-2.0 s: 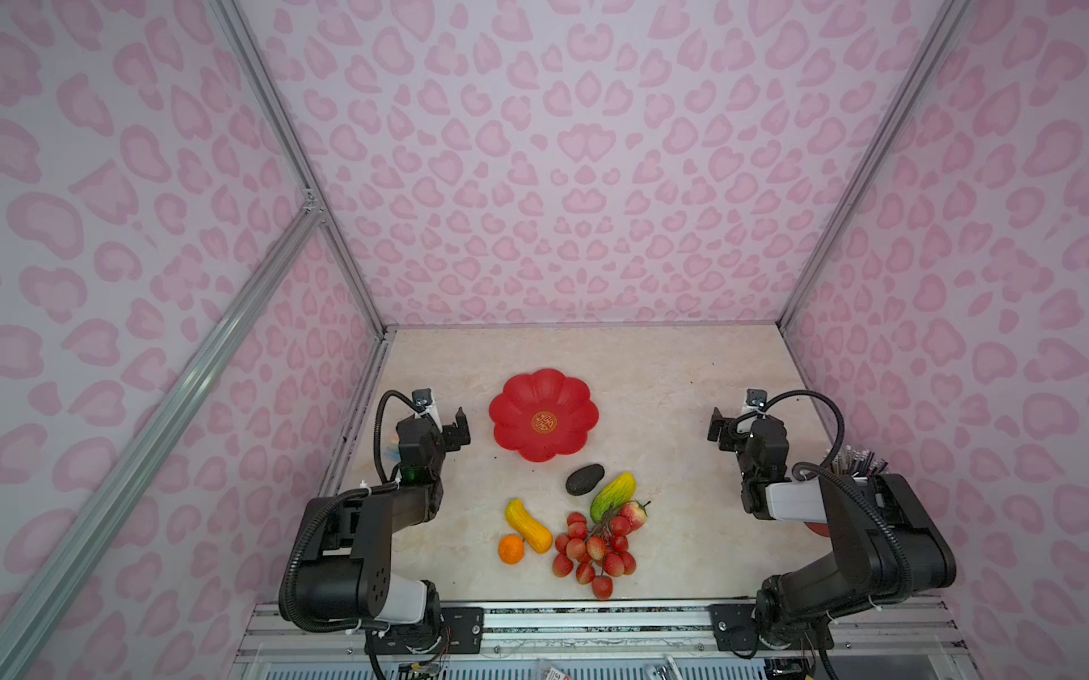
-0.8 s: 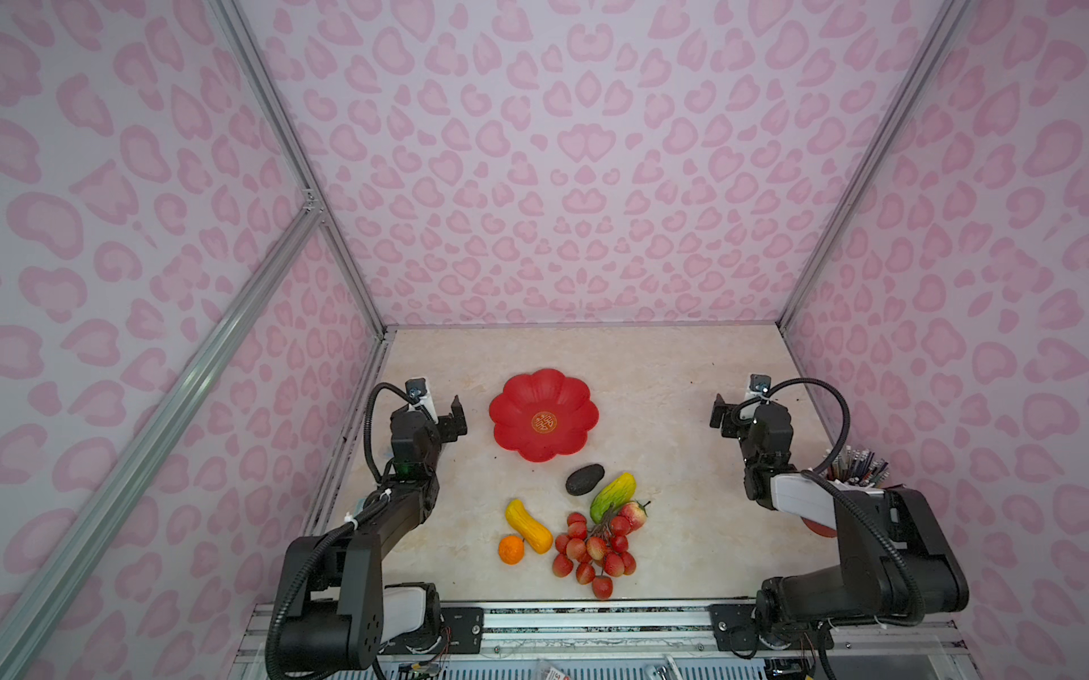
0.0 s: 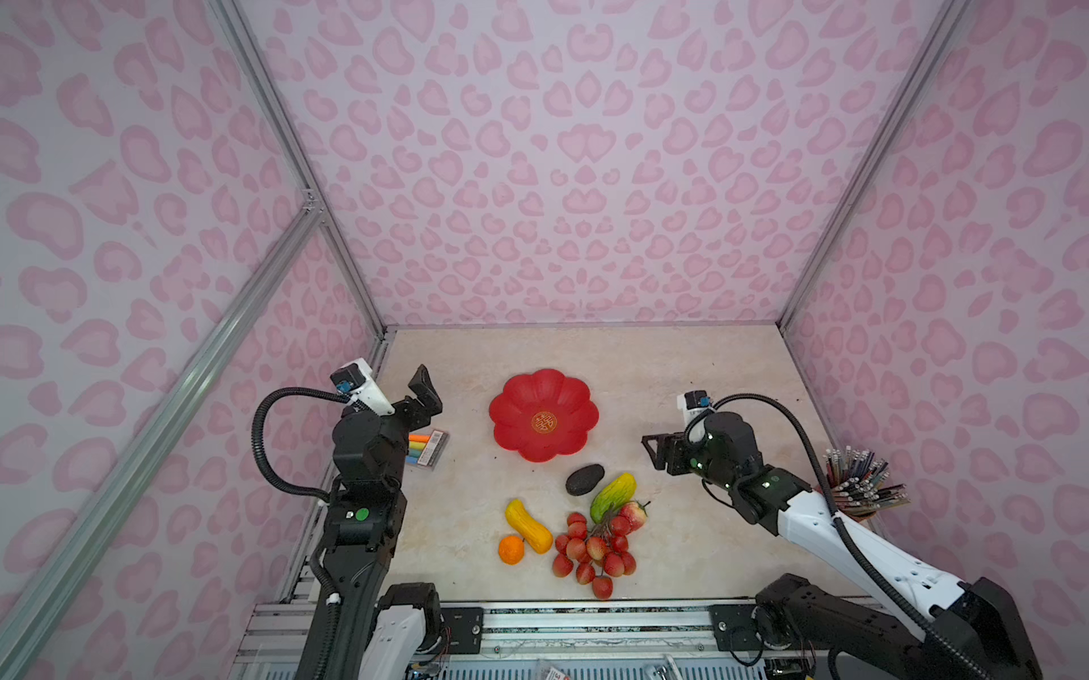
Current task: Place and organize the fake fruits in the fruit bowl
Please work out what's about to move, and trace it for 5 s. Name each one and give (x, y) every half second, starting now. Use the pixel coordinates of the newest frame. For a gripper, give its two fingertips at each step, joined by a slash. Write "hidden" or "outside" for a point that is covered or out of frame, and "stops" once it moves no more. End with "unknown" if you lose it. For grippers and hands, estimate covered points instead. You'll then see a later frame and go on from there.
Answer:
bunch of red grapes: (594, 551) (594, 551) (593, 548) (589, 531) (570, 482) (536, 433) (541, 432) stops
small orange: (511, 549) (511, 549) (511, 549) (511, 549) (511, 549) (511, 549) (511, 549) (511, 549) (511, 549) hidden (521, 496)
yellow squash: (528, 525) (528, 525) (528, 525) (528, 525) (528, 525) (528, 525) (528, 525) (528, 525) (528, 525) (534, 521) (553, 503)
robot's left gripper: (377, 385)/(424, 368) (375, 400)/(423, 382) (376, 401)/(424, 384) (376, 403)/(424, 385) (377, 403)/(425, 386) (378, 403)/(426, 386) (415, 425)/(452, 412) (475, 496)/(506, 486) (495, 544)/(527, 540) (504, 550)/(524, 548) (509, 489)/(530, 488)
robot's right gripper: (642, 440)/(671, 437) (607, 501)/(632, 495) (591, 513)/(600, 510) (587, 494)/(589, 493) (574, 435)/(576, 434) (539, 388)/(541, 388) (547, 390)/(552, 391) (567, 362)/(596, 365) (613, 370)/(646, 374) (630, 374)/(664, 380) (637, 380)/(672, 386)

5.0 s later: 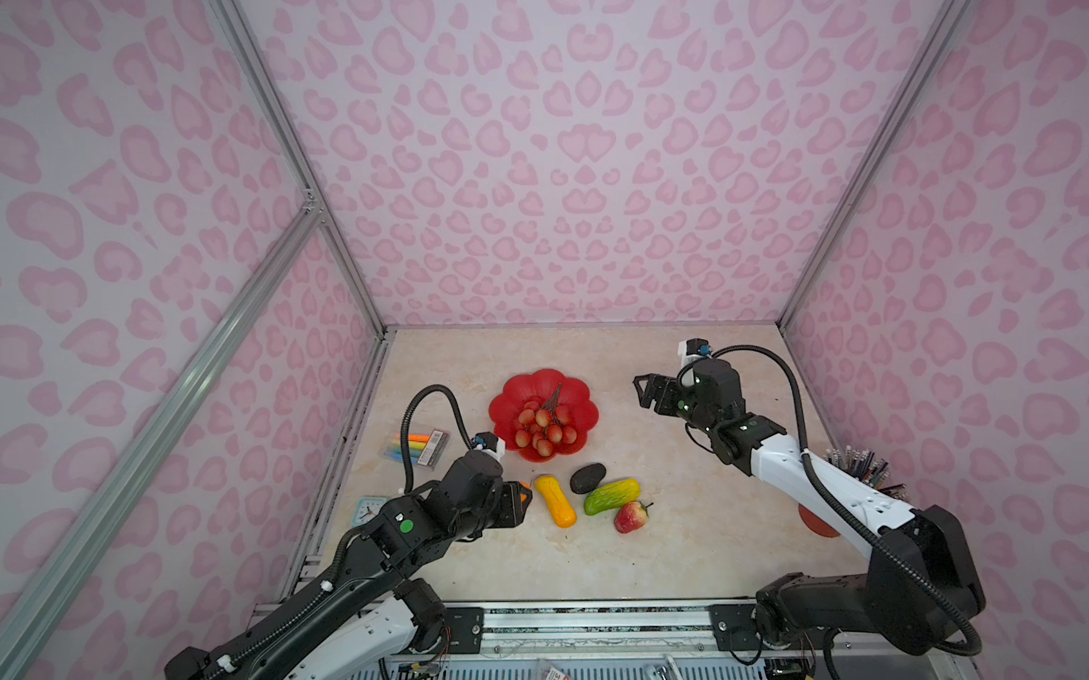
small orange: (521, 496) hidden hidden hidden (517, 437) stops
yellow squash: (555, 501) (524, 517) (524, 517) (524, 517) (524, 517) (522, 517) (518, 480) (508, 401) stops
robot's left gripper: (510, 495)/(531, 494) (501, 435)/(521, 432) (507, 435)/(534, 431) (500, 421)/(531, 415) (499, 513)/(531, 506) (513, 516)/(535, 512) (509, 481)/(526, 479) (498, 394)/(516, 393) (506, 393)/(522, 394) (500, 392)/(529, 393) (474, 373)/(515, 370)
robot's right gripper: (636, 379)/(670, 385) (655, 395)/(691, 402) (662, 405)/(699, 412) (661, 405)/(698, 413) (649, 398)/(685, 405) (650, 400)/(686, 407) (650, 403)/(686, 410) (656, 401)/(692, 408) (664, 404)/(701, 412) (664, 407)/(701, 415) (648, 474)/(685, 478)

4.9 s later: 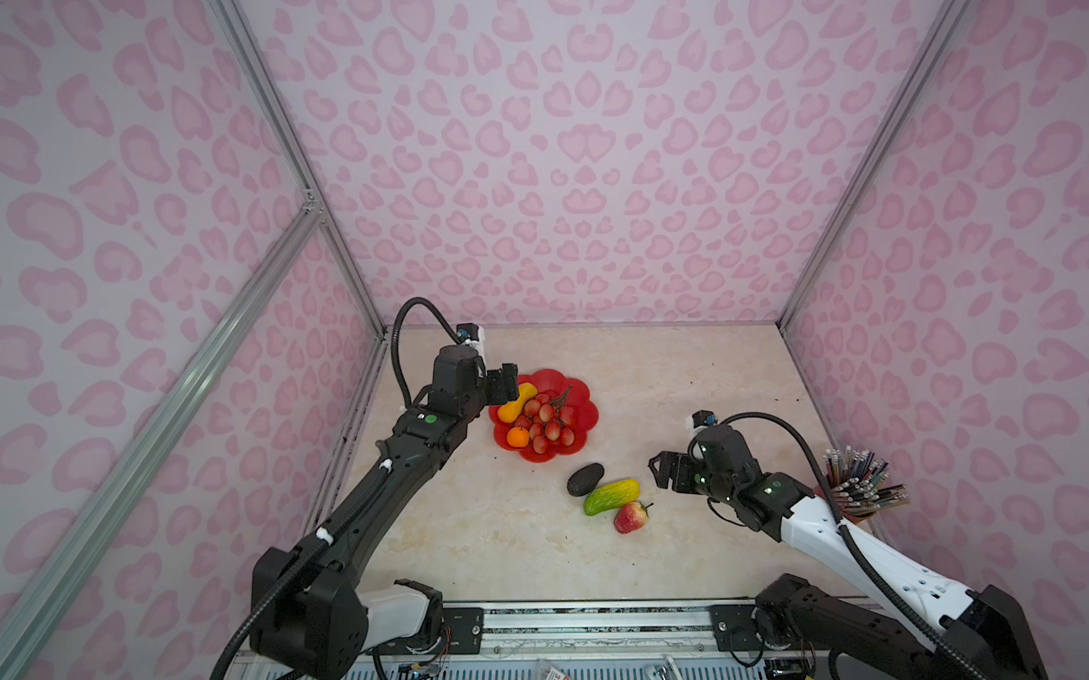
red apple: (631, 517) (631, 517) (632, 517) (636, 504) (642, 459) (601, 418) hidden (584, 416) stops
robot's left gripper: (478, 370)/(517, 368) (457, 401)/(500, 395) (458, 403)/(500, 396) (457, 404)/(499, 397) (458, 407)/(499, 400) (452, 430)/(494, 422) (450, 450)/(492, 442) (478, 448)/(512, 446) (537, 454)/(567, 467) (563, 464)/(589, 483) (576, 465)/(600, 483)
robot's right gripper: (650, 463)/(688, 467) (646, 509)/(681, 516) (623, 514)/(654, 519) (632, 510)/(646, 513) (644, 458)/(658, 458) (591, 416)/(604, 411) (575, 422)/(590, 415) (594, 406)/(627, 397) (657, 413)/(697, 418) (668, 412)/(706, 421) (681, 413)/(719, 423)

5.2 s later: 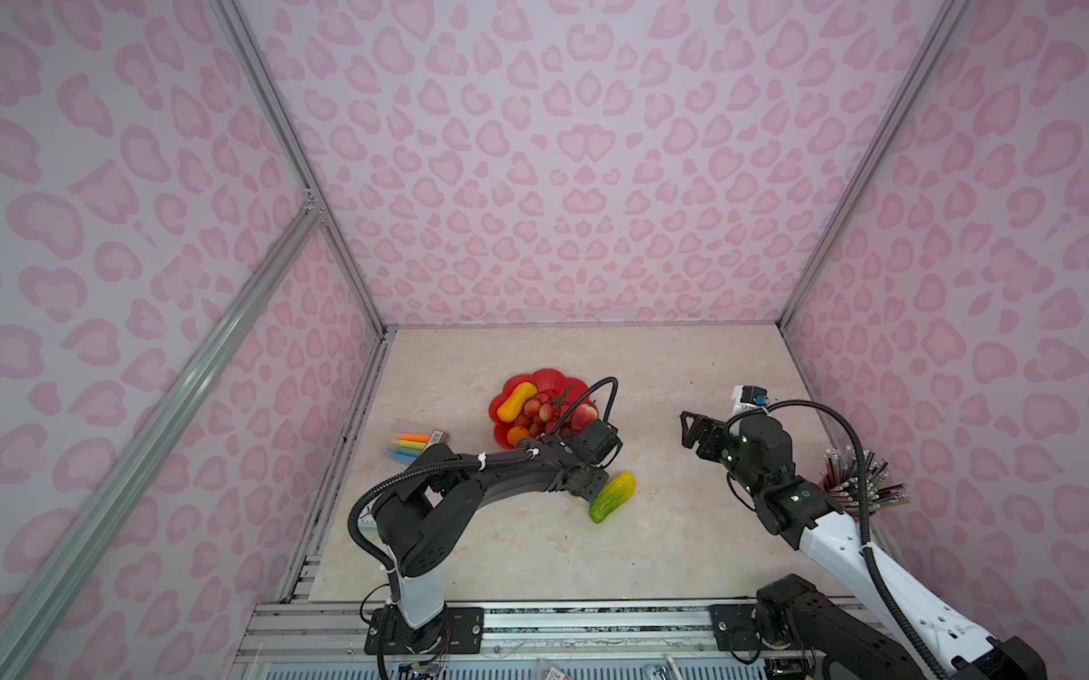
green-yellow papaya: (613, 496) (613, 496) (613, 496) (613, 496) (613, 496) (613, 496) (612, 496) (610, 496) (605, 485) (592, 431) (568, 416)
robot's left gripper: (580, 473)/(595, 484) (565, 447)/(582, 458) (550, 429)/(567, 439) (548, 430)/(568, 443) (540, 410)/(570, 425) (472, 415)/(519, 417) (460, 425)/(505, 422) (454, 430)/(499, 427) stops
robot's right gripper: (683, 414)/(721, 425) (684, 413)/(721, 424) (687, 412)/(723, 423) (688, 415)/(725, 426) (689, 415)/(725, 428) (676, 425)/(710, 438) (611, 490)/(645, 503) (599, 483)/(628, 500) (611, 481)/(621, 488) (599, 415)/(615, 417) (541, 405)/(554, 395)

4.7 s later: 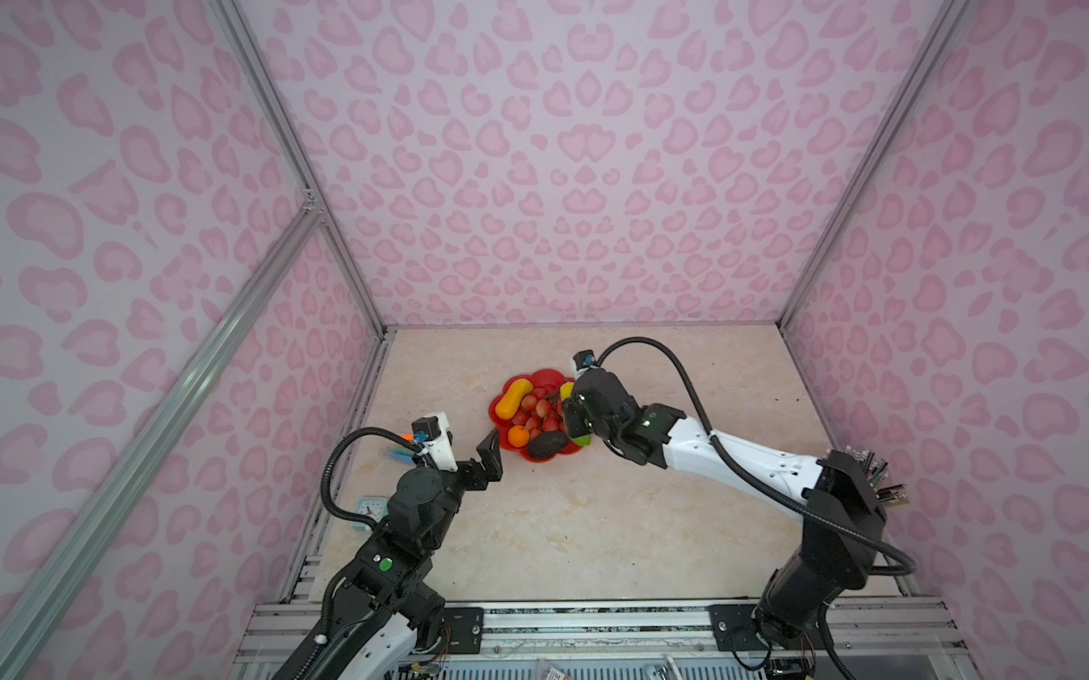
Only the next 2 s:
robot's left gripper: (452, 433)/(497, 430) (448, 438)/(493, 434) (426, 438)/(473, 427) (385, 457)/(430, 437) (405, 431)/(447, 420)
robot's right gripper: (564, 404)/(580, 400) (541, 411)/(551, 400) (542, 404)/(568, 378) (659, 417)/(704, 406) (724, 429)/(771, 435)

